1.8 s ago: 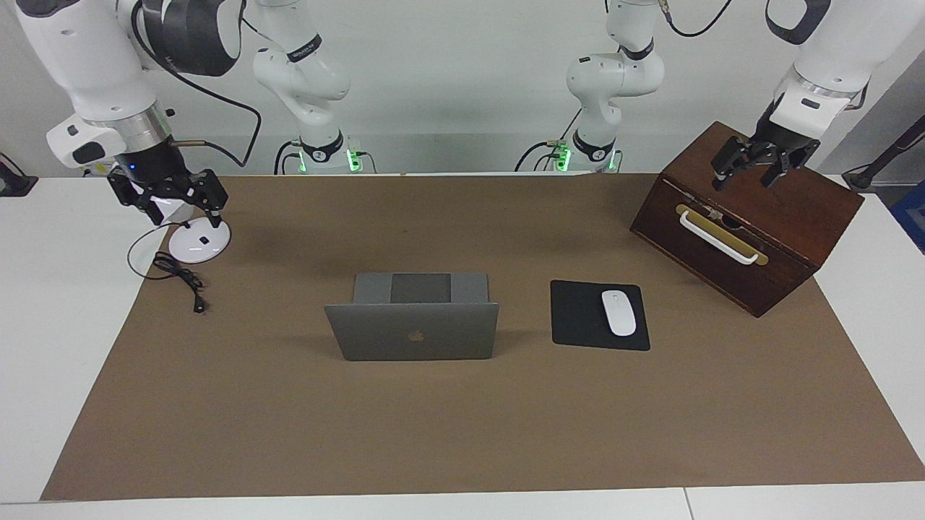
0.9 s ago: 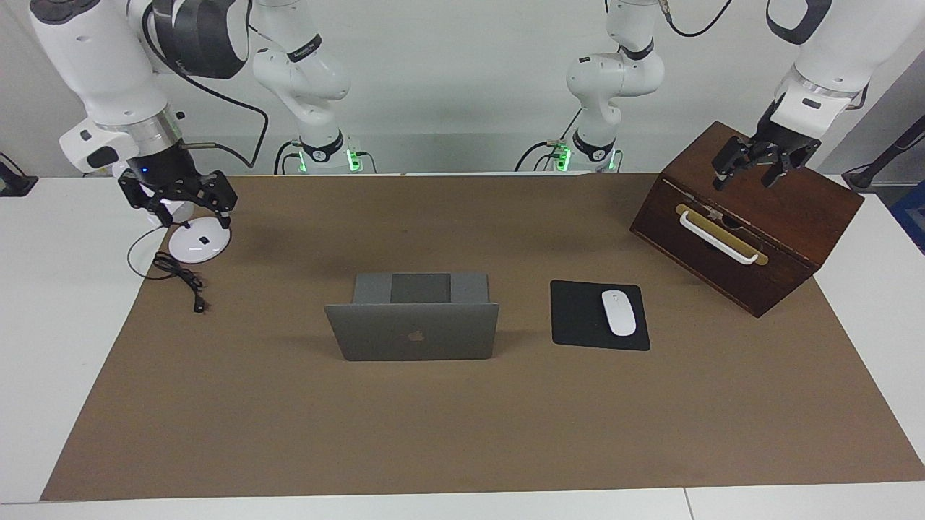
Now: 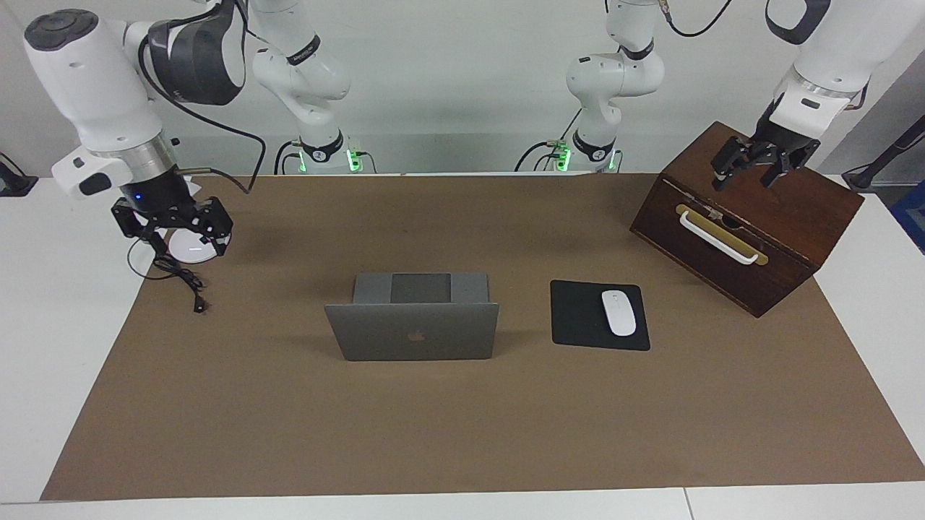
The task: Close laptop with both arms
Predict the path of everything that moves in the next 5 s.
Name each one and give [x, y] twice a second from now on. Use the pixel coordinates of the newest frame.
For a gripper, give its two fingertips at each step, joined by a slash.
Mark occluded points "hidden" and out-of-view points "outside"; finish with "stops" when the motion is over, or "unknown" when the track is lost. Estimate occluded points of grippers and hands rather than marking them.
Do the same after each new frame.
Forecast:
robot's left gripper: [720, 186]/[765, 182] [719, 186]/[763, 183] [722, 193]/[765, 190] [734, 199]/[736, 199] [732, 198]/[733, 198] [694, 216]/[695, 216] [636, 231]/[637, 231] [584, 238]/[584, 238] [540, 251]/[540, 251] [507, 265]/[508, 265] [486, 271]/[486, 271]
robot's right gripper: [164, 255]/[219, 254] [160, 336]/[203, 334] [208, 393]/[209, 393] [239, 402]/[240, 402] [251, 400]/[251, 400] [250, 400]/[250, 400] [248, 400]/[249, 400] [268, 387]/[269, 387] [313, 376]/[314, 376] [336, 370]/[337, 370] [354, 365]/[355, 365]

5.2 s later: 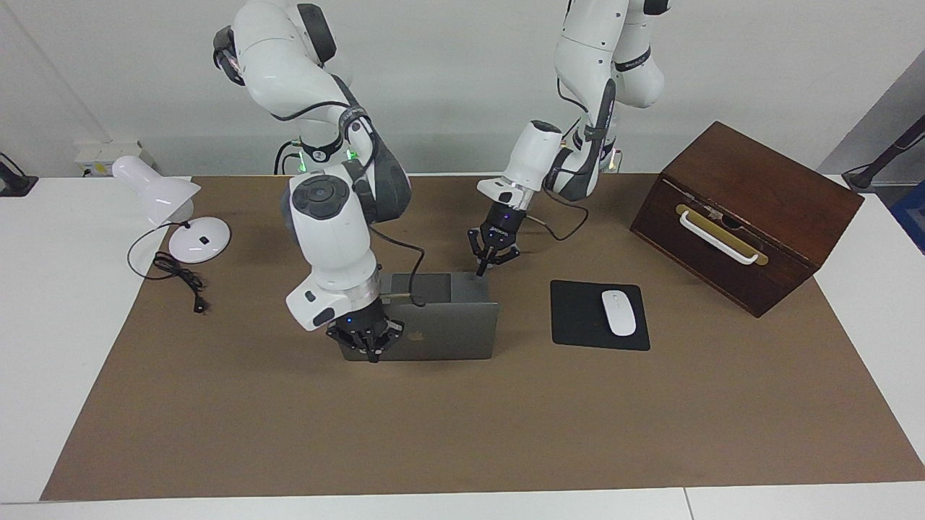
robot's right gripper: [372, 360]/[372, 360] [386, 350]/[386, 350] [383, 339]/[384, 339] [383, 337]/[383, 337] [371, 317]/[371, 317] [371, 311]/[371, 311] [378, 288]/[378, 288] [377, 284]/[377, 284] [381, 280]/[382, 281] [387, 268]/[387, 268] [385, 266]/[385, 266]

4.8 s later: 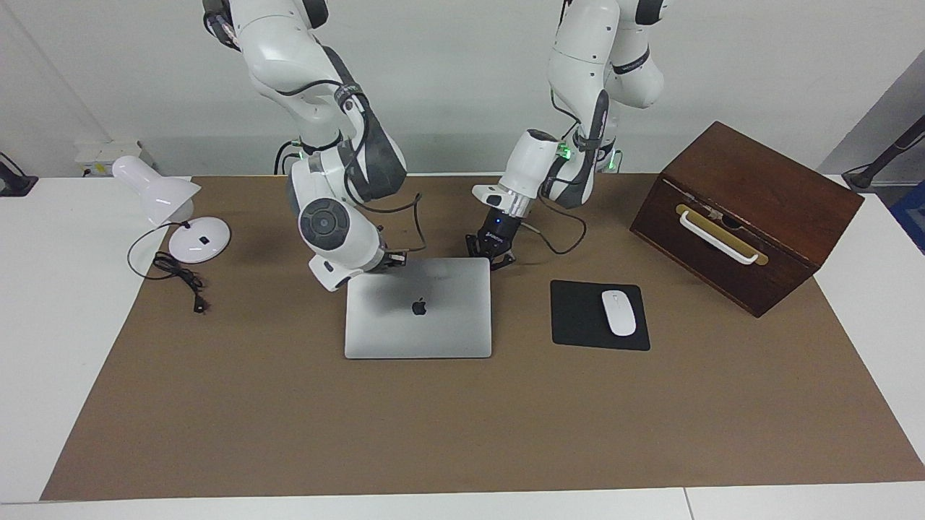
robot's left gripper: [475, 282]/[476, 282] [476, 282]/[476, 282] [478, 283]/[478, 284] [479, 284]/[479, 284] [480, 284]/[480, 285] [484, 287]/[484, 287] [493, 284]/[493, 284] [503, 268]/[504, 268] [528, 248]/[528, 248] [572, 236]/[573, 236] [598, 213]/[628, 220]
robot's right gripper: [384, 266]/[385, 266] [386, 267]/[386, 267] [387, 269]/[387, 269] [385, 260]/[385, 260] [341, 185]/[342, 185] [210, 176]/[210, 176] [197, 228]/[198, 228] [213, 239]/[230, 239] [192, 231]/[245, 231] [187, 227]/[239, 231] [185, 227]/[236, 230]

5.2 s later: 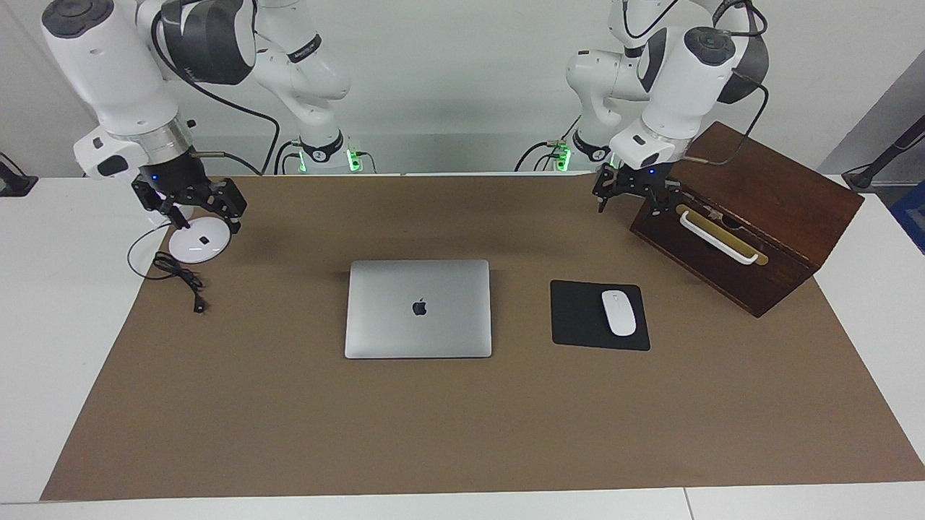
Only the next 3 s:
robot's left gripper: [605, 211]/[645, 219] [661, 212]/[706, 216] [703, 205]/[748, 205] [717, 188]/[764, 188] [713, 194]/[758, 192] [711, 207]/[756, 204] [711, 207]/[755, 204]

